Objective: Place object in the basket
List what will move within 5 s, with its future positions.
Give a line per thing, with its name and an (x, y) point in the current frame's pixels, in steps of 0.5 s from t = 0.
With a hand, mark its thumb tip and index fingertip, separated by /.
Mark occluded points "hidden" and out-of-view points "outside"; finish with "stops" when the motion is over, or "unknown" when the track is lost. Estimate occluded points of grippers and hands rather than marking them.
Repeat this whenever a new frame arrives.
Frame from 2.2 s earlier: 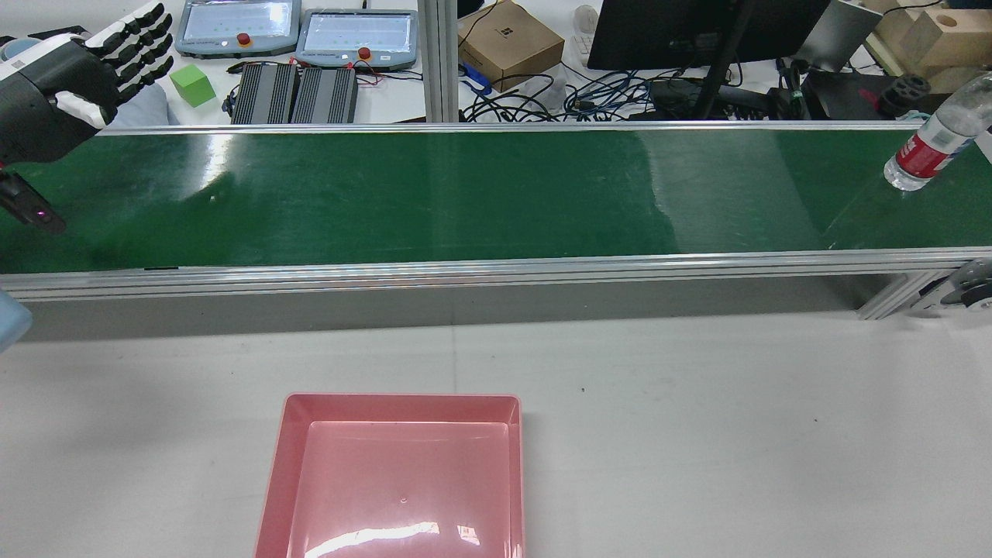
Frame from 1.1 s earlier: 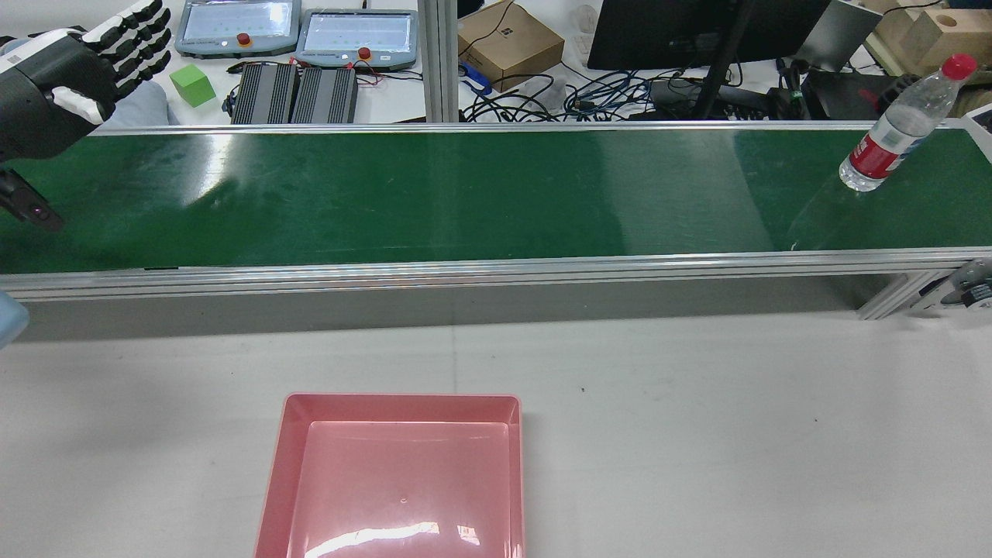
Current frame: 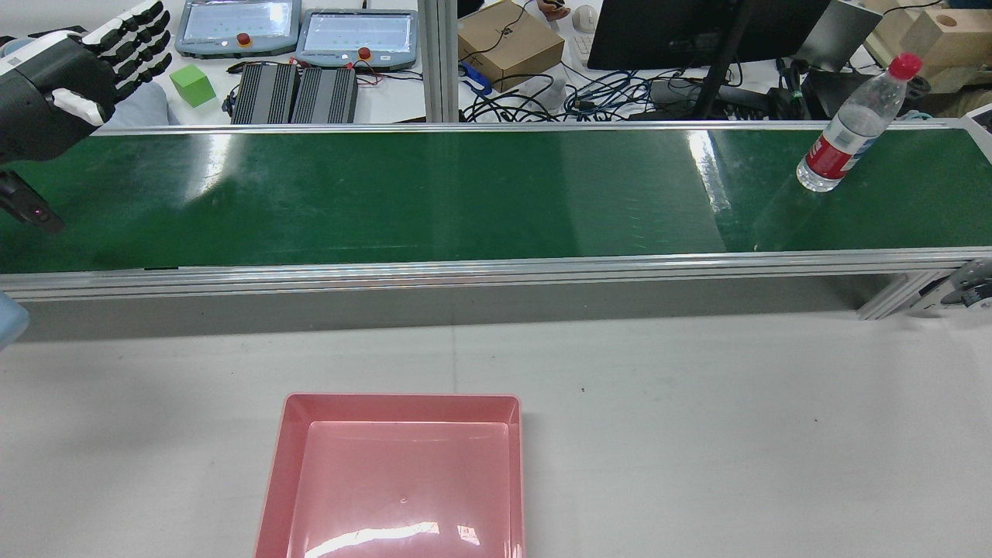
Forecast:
clear plastic bottle with red cap and label: (854, 129) (832, 129) (810, 128) (789, 127) (767, 127) (744, 127) (722, 127) (699, 127) (676, 127) (653, 127) (630, 127)

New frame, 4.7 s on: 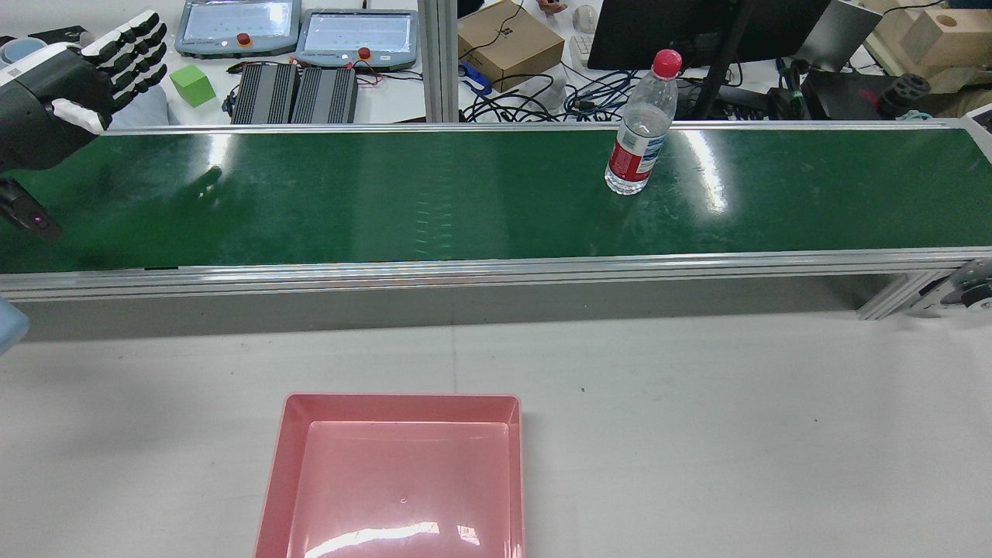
clear plastic bottle with red cap and label: (643, 127) (620, 127) (596, 127) (573, 127) (548, 127) (525, 127) (500, 127) (476, 127) (451, 127) (425, 127) (398, 127)
black and white five-fingered robot hand: (102, 132)/(157, 14) (102, 132)/(157, 14) (102, 132)/(157, 14) (102, 132)/(157, 14) (101, 132)/(155, 15) (99, 132)/(153, 14) (98, 129)/(151, 11) (98, 129)/(150, 10) (100, 131)/(154, 12) (115, 134)/(161, 12) (137, 136)/(168, 15)

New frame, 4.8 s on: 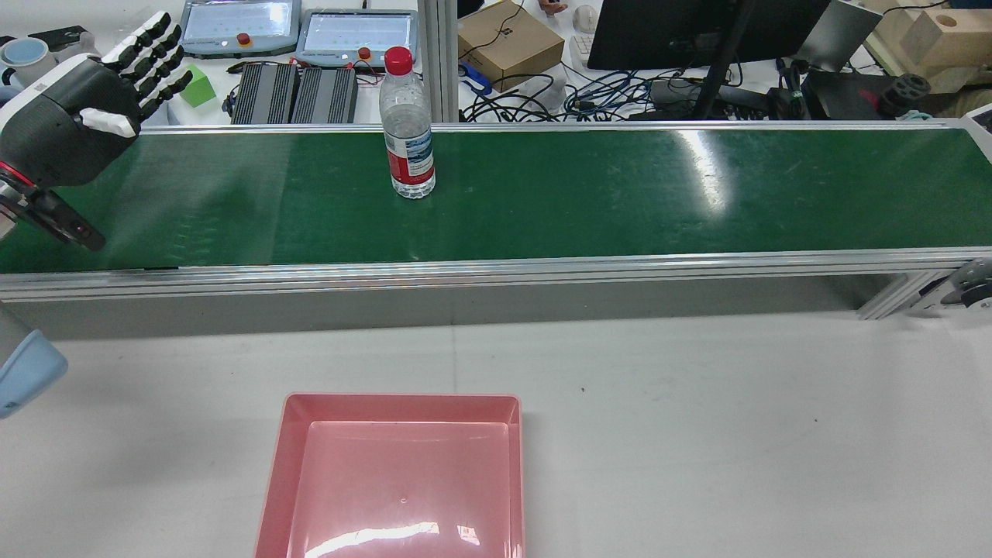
clear plastic bottle with red cap and label: (406, 127) (380, 127) (354, 127) (328, 127) (301, 127) (275, 127) (254, 126) (243, 123) (232, 118) (236, 123) (284, 172)
black and white five-fingered robot hand: (133, 135)/(167, 16) (144, 138)/(168, 15) (158, 145)/(175, 18) (183, 164)/(202, 36) (212, 179)/(233, 53) (228, 166)/(246, 41) (249, 161)/(263, 42) (265, 152)/(279, 60) (255, 136)/(268, 92) (259, 134)/(273, 120) (306, 185)/(327, 171)

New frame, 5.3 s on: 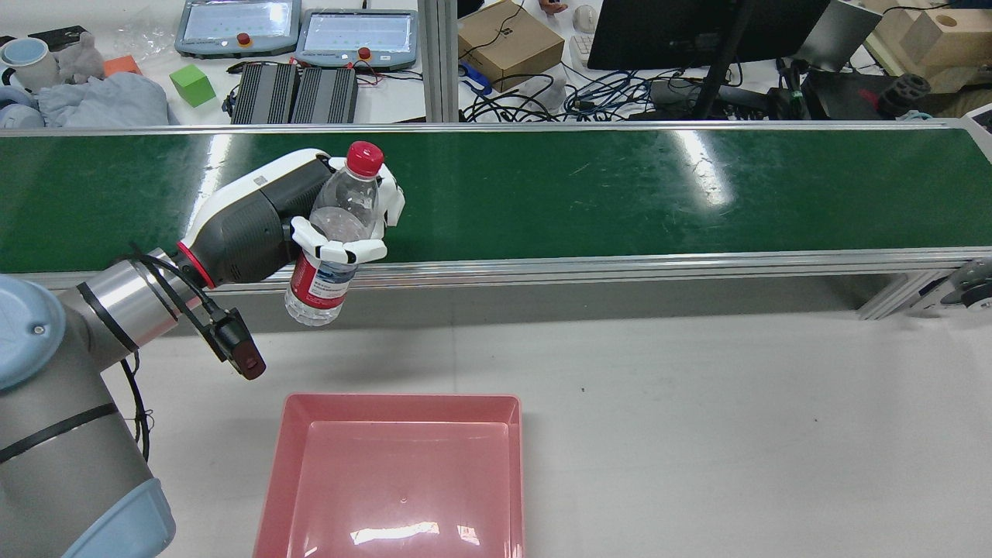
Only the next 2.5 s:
clear plastic bottle with red cap and label: (336, 239) (397, 321) (383, 337) (383, 419) (389, 427) (394, 432)
black and white five-fingered robot hand: (357, 257)/(384, 248) (412, 352)/(447, 344) (408, 391)/(475, 286) (338, 404)/(443, 254) (332, 377)/(441, 245) (327, 358)/(439, 239)

